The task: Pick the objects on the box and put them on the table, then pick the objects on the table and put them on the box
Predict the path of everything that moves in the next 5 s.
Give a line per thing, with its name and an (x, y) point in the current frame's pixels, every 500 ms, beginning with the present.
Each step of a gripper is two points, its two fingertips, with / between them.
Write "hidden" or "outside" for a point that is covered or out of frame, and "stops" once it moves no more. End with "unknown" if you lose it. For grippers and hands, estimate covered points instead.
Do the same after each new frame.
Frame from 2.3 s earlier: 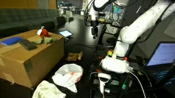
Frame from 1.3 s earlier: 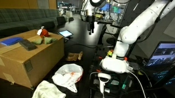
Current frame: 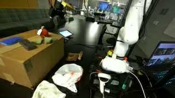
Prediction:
red plush radish with green leaves: (45, 37) (45, 37) (45, 37) (46, 36) (48, 36) (49, 37) (49, 37) (52, 35) (63, 35) (72, 40) (72, 42)
gripper: (59, 23)/(52, 22) (50, 23)/(41, 22) (45, 28)/(36, 29) (47, 30)/(38, 32) (49, 31)/(41, 34) (50, 33)/(44, 35) (48, 34)/(46, 35) (50, 31)/(49, 32) (61, 31)/(60, 31) (71, 36)/(70, 37) (75, 42)/(73, 42)

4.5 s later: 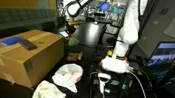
red plush radish with green leaves: (72, 40) (72, 43) (72, 45) (72, 48) (72, 49) (73, 51) (73, 52) stops
gripper: (72, 37)/(71, 37) (75, 42)/(74, 42) (74, 45)/(73, 45) (74, 45)/(73, 45) (74, 47)/(73, 47) (75, 49)/(74, 49) (76, 51)/(75, 51) (79, 50)/(74, 51) (81, 47)/(75, 48) (79, 50)/(72, 51) (78, 55)/(71, 56)

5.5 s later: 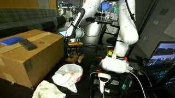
brown plush animal: (75, 59) (75, 59) (75, 59) (75, 59) (75, 59) (78, 55) (78, 44) (72, 33) (64, 29) (55, 25) (52, 27)
gripper: (78, 56)/(70, 57) (78, 58)/(71, 59) (77, 59)/(72, 60) (76, 61)/(74, 61) (75, 61)/(74, 62) (79, 57)/(78, 57) (79, 44)/(79, 44) (73, 32)/(73, 32) (65, 24)/(65, 24) (57, 24)/(56, 24) (50, 26)/(49, 26)

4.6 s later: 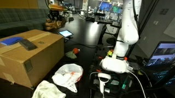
brown plush animal: (53, 24) (51, 28) (49, 31) (47, 33) stops
gripper: (55, 24)/(54, 24) (49, 27)/(48, 27) (48, 32)/(47, 32) (50, 35)/(49, 35) (52, 33)/(45, 33) (54, 30)/(44, 29) (60, 32)/(51, 32) (66, 38)/(57, 39) (70, 48)/(63, 51) (74, 56)/(67, 59) (75, 61)/(68, 64)

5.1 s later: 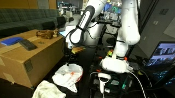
white plastic bag: (68, 76) (68, 77) (67, 78) (66, 79) (68, 75) (71, 70) (74, 61) (71, 49) (65, 38) (54, 28) (45, 20)
gripper: (75, 62)/(68, 66) (74, 67)/(68, 70) (74, 70)/(68, 73) (73, 72)/(70, 73) (72, 70)/(72, 70) (75, 63)/(75, 63) (76, 53)/(76, 53) (75, 42)/(75, 42) (67, 28)/(67, 28) (56, 18)/(56, 18) (47, 11)/(47, 11)

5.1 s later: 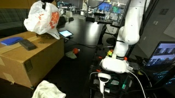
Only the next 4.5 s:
white plastic bag: (43, 19) (34, 16) (26, 15) (19, 15) (15, 15) (12, 15) (13, 20) (16, 27) (21, 28) (26, 28)
gripper: (44, 9)/(44, 9) (34, 5)/(34, 5) (24, 5)/(24, 5) outside outside (6, 1)/(5, 1) (13, 10)/(13, 10) (24, 24)/(24, 24) (33, 30)/(33, 30) (41, 26)/(39, 26)

